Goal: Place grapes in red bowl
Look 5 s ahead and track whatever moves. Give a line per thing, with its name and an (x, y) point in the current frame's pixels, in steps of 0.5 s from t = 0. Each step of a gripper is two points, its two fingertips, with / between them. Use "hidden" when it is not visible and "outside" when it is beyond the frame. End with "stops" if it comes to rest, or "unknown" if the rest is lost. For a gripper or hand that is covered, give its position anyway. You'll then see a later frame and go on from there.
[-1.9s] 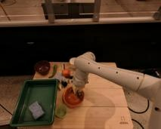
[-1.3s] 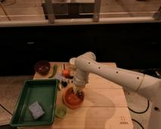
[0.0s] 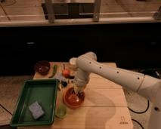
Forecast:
bunch of dark grapes: (78, 94) (78, 94) (78, 94) (77, 95) (74, 96) (72, 98) stops
robot's right gripper: (81, 93)/(75, 95) (81, 93)/(75, 96) (82, 93)/(76, 96) (84, 93)/(75, 96) (86, 93)/(74, 97) (85, 93)/(77, 96) (89, 91)/(74, 96) stops

